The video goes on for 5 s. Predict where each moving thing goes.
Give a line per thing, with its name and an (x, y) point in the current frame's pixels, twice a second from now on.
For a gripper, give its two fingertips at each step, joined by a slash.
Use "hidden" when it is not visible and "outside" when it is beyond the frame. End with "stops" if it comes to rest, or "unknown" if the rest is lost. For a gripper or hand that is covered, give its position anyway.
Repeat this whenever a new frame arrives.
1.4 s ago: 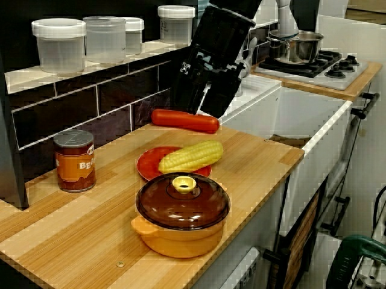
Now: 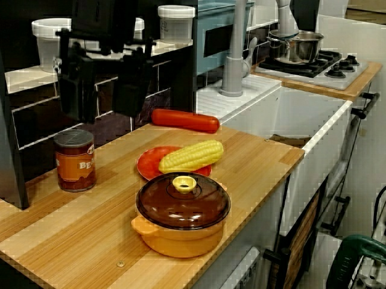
black robot gripper: (85, 122)/(127, 116) (105, 134)/(146, 126) (125, 147)/(164, 137) (144, 159)/(182, 148) (152, 165)/(189, 153) (157, 170)/(193, 157) (162, 176)/(196, 162) (165, 183)/(196, 169) (168, 190)/(197, 176) (171, 195)/(197, 182) (176, 193)/(195, 184)

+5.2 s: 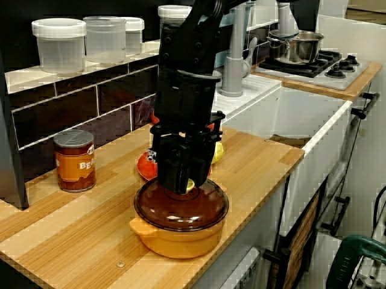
brown transparent lid with yellow knob: (182, 202) (179, 204) (176, 207) stops
orange pot: (180, 220) (177, 222) (174, 225) stops
black robot gripper: (177, 192)/(194, 185) (169, 179)/(185, 172) (160, 166)/(176, 160) (160, 174)/(181, 165) (160, 183)/(187, 170) (160, 191)/(192, 175) (158, 194)/(191, 178) (156, 195)/(189, 180) (155, 197)/(187, 182) (154, 200)/(187, 185) (159, 201)/(186, 188)

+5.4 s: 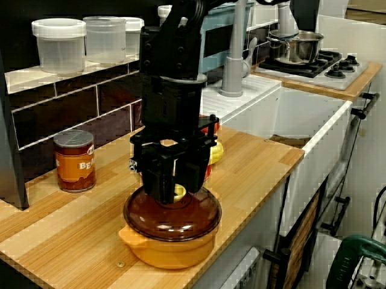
brown transparent lid with yellow knob: (173, 210) (168, 213) (163, 216) (163, 216) (163, 216) (163, 216) (163, 216) (163, 216) (159, 209) (154, 200) (160, 186)
orange pot: (171, 228) (166, 230) (162, 232) stops
black robot gripper: (164, 202)/(186, 191) (165, 199)/(181, 192) (166, 196)/(176, 192) (157, 198)/(176, 191) (148, 201)/(177, 189) (139, 204)/(177, 188) (142, 212)/(180, 194) (149, 212)/(178, 199) (148, 203)/(173, 192) (144, 193)/(168, 184) (152, 179)/(173, 171)

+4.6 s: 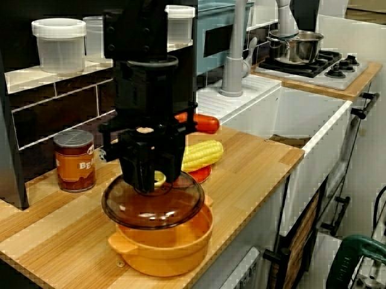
brown transparent lid with yellow knob: (153, 198) (162, 183) (171, 168) (183, 158) (203, 166) (223, 173) (220, 181) (212, 188) (210, 190) stops
black robot gripper: (144, 191)/(166, 182) (154, 176)/(175, 168) (164, 161)/(184, 155) (177, 151)/(195, 146) (198, 159)/(215, 154) (219, 166)/(236, 163) (216, 175)/(233, 171) (209, 182)/(225, 178) (206, 183)/(223, 179) (202, 182)/(222, 177) (196, 177)/(221, 172)

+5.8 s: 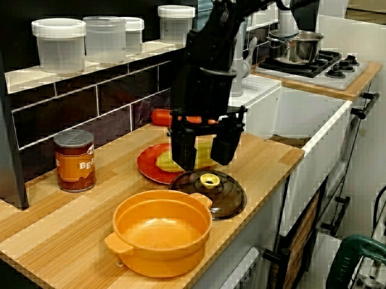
black robot gripper: (187, 170)/(220, 164) (184, 159)/(215, 153) (180, 148)/(210, 141) (178, 140)/(205, 132) (179, 143)/(201, 132) (180, 146)/(197, 132) (182, 150)/(196, 136) (183, 154)/(196, 141) (180, 158)/(193, 144) (179, 163)/(192, 148) (182, 165)/(194, 150)

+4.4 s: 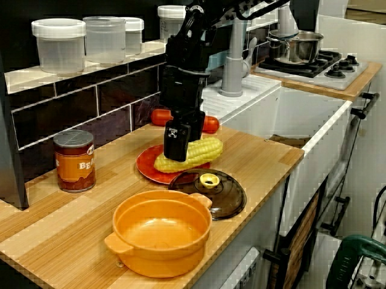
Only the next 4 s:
yellow corn cob: (189, 155) (197, 157) (193, 150) (188, 143) (182, 139) (172, 137) (163, 136) (161, 144) (158, 151)
black robot gripper: (177, 161)/(191, 146) (183, 167)/(195, 152) (177, 160)/(190, 145) (171, 153)/(185, 138) (163, 148)/(178, 133) (152, 147)/(169, 132) (141, 145)/(159, 131) (136, 153)/(156, 138) (130, 161)/(153, 144)

